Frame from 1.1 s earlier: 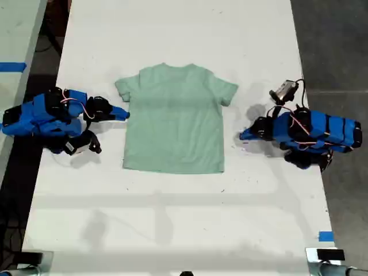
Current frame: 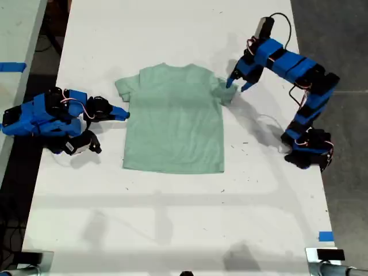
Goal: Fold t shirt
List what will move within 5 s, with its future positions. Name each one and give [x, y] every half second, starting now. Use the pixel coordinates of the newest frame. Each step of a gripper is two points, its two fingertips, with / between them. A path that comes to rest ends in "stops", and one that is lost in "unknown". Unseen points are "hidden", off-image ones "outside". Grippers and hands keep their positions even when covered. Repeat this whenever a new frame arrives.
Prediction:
robot's right gripper: [241, 85]/[251, 89] [235, 89]/[236, 89] [188, 97]/[189, 97] [207, 79]/[210, 80] [237, 115]/[238, 116] [244, 142]/[245, 143] stops

